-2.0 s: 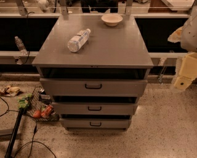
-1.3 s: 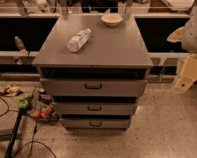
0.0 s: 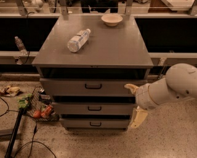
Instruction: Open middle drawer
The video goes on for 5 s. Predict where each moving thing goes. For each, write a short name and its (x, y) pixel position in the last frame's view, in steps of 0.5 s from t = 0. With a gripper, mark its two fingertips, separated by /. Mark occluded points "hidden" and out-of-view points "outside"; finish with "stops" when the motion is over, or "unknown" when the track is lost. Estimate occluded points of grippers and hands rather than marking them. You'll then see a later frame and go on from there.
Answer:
robot gripper: (125, 86)/(132, 127) (124, 89)/(130, 129) (125, 93)/(129, 131) (126, 97)/(129, 133) (127, 102)/(129, 135) (128, 102)/(129, 133) (129, 102)/(130, 131) (126, 102)/(127, 128) (124, 102)/(125, 121) (122, 102)/(123, 115) (121, 107)/(122, 114)

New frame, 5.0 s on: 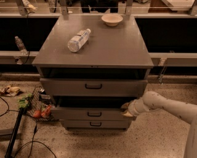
grey drawer with black handle: (94, 110) (94, 112) (94, 114) (94, 114) (94, 114) (94, 114) (94, 114) (94, 114) (94, 116) (94, 120) (94, 121)
robot gripper: (121, 107)/(122, 114) (121, 114)/(121, 119) (120, 118)/(120, 123) (119, 115)/(120, 130) (120, 106)/(122, 136) (120, 108)/(121, 138) (120, 111)/(121, 140) (120, 114)/(119, 135) (119, 119)/(118, 129) (118, 126)/(118, 135) (121, 125)/(121, 132)

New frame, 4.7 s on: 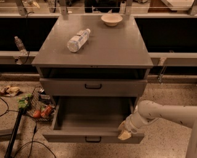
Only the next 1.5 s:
robot gripper: (118, 129)/(119, 138) (122, 123)/(122, 130) (125, 118)/(125, 122) (127, 114)/(127, 116)

